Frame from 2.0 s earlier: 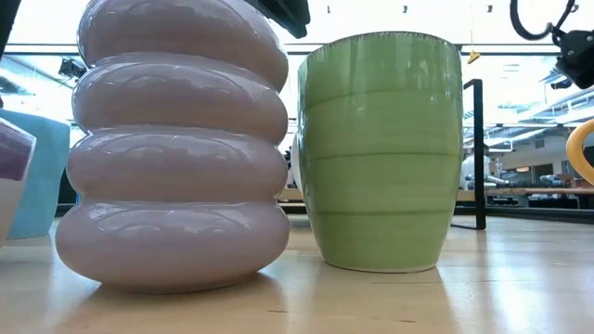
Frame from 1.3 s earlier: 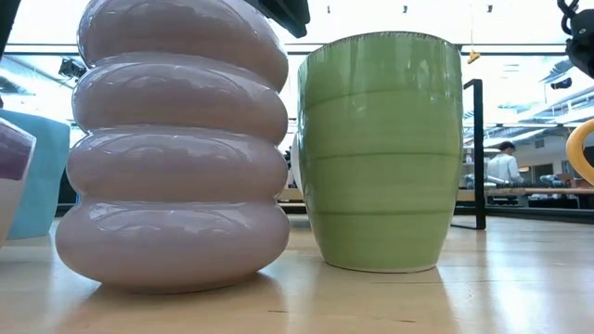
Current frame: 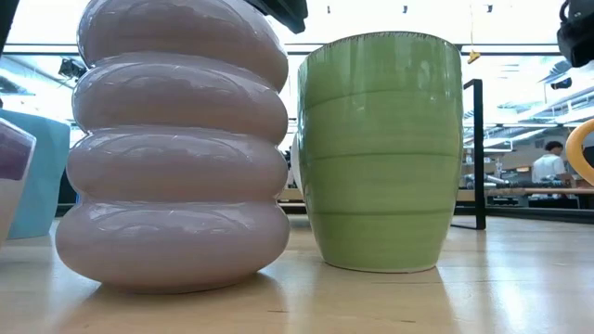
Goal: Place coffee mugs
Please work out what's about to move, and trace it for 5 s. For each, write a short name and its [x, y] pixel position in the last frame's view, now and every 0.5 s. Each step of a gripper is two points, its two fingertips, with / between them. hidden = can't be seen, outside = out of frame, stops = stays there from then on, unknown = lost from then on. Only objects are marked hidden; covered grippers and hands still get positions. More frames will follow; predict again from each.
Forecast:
dark teal glazed mug: hidden hidden hidden hidden hidden hidden hidden hidden hidden [580, 58] [555, 25]

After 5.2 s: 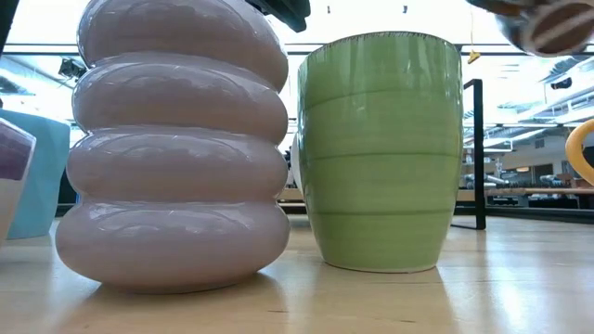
dark teal glazed mug: [542, 16] [443, 1] hidden hidden hidden hidden hidden hidden hidden hidden hidden
robot's left gripper: [302, 28]/[305, 15] [309, 23]/[313, 10] [309, 23]/[312, 9] [304, 14]/outside stops
robot's right gripper: outside outside [434, 6]/[427, 8] [427, 67]/[420, 69] [426, 95]/[419, 97] [431, 106]/[424, 108] [435, 107]/[424, 110] [442, 106]/[422, 111] [441, 109]/[418, 115] [441, 106]/[417, 111] [431, 90]/[414, 98]

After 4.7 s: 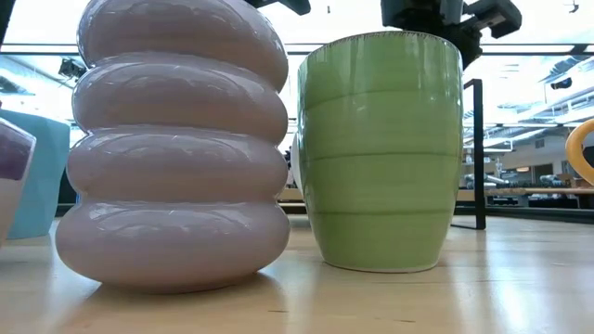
robot's right gripper: [439, 97]/[417, 104] [415, 86]/[402, 96] [401, 81]/[396, 93] [392, 93]/[390, 104] [392, 103]/[391, 112] [397, 107]/[396, 110] [415, 106]/[413, 110] [426, 103]/[423, 107] [426, 103]/[422, 110] [419, 109]/[414, 116] [417, 106]/[412, 114]

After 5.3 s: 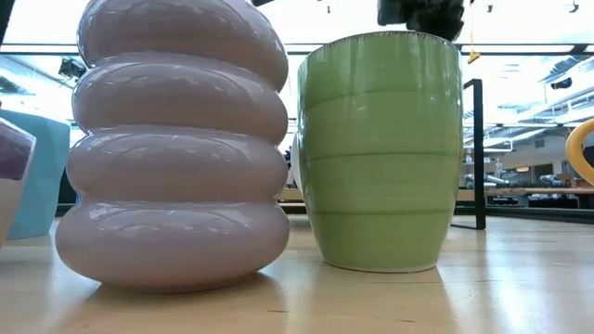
pink ribbed mug: [176, 142] [176, 142] [176, 142] [176, 142] [178, 142] [184, 142] [189, 128] [206, 80] [230, 75] [254, 112] [277, 148]
robot's left gripper: outside outside [256, 11]/outside [237, 61]/[234, 48] [228, 82]/[224, 70] [238, 105]/[233, 94] [238, 109]/[237, 107] [234, 62]/[232, 60] [278, 44]/[277, 43] [283, 104]/[283, 104] [291, 138]/[290, 138]
robot's right gripper: [419, 75]/[414, 85] [442, 19]/[434, 33] [454, 5]/[444, 20] stops

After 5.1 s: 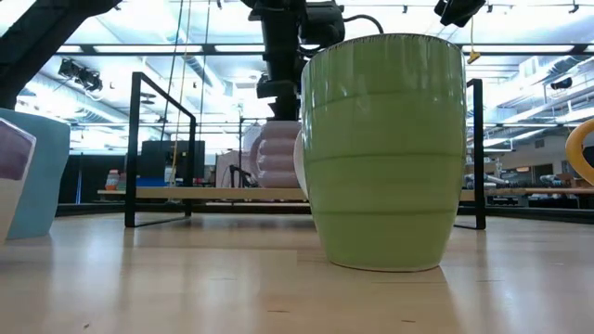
robot's left gripper: [295, 137]/[295, 137] [296, 137]/[296, 137] [298, 136]/[296, 138] [299, 134]/[296, 138] [307, 107]/[304, 109] [265, 38]/[263, 33] outside outside outside outside outside
robot's right gripper: [457, 7]/[446, 22] [456, 7]/[446, 22] [456, 7]/[446, 22] [456, 7]/[446, 22] [456, 7]/[446, 22] [455, 7]/[445, 22] [454, 6]/[444, 21] [454, 6]/[444, 21] [454, 6]/[443, 21] outside outside

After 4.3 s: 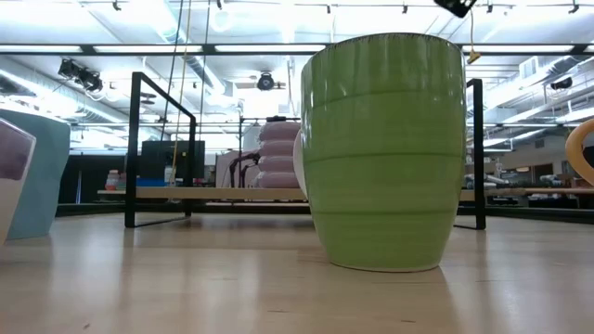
yellow mug: [583, 152] [583, 152] [583, 152] [583, 152] [583, 152] [583, 150] [587, 149] hidden hidden [511, 4] [319, 17]
robot's right gripper: outside outside outside outside outside outside outside outside outside outside [332, 3]/[332, 7]

